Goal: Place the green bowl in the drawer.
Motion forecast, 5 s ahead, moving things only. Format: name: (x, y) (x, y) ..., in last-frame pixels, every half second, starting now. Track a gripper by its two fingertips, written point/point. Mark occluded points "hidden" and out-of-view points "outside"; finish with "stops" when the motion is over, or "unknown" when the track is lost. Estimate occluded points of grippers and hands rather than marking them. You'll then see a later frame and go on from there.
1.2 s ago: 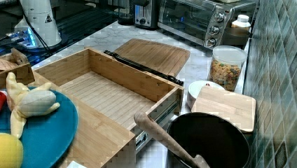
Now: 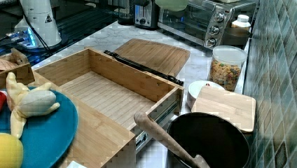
green bowl: (171, 1) (159, 14) (147, 27) (137, 38) (131, 42) (125, 47) (115, 64) (105, 81) (103, 87) (101, 93) (99, 94)
robot gripper: outside outside outside (113, 40)/(118, 39) (110, 43)/(114, 43) (106, 46)/(110, 47) (98, 63)/(102, 65) (91, 80)/(94, 82) (89, 85)/(92, 87) (88, 90)/(91, 93) (82, 83)/(91, 93)

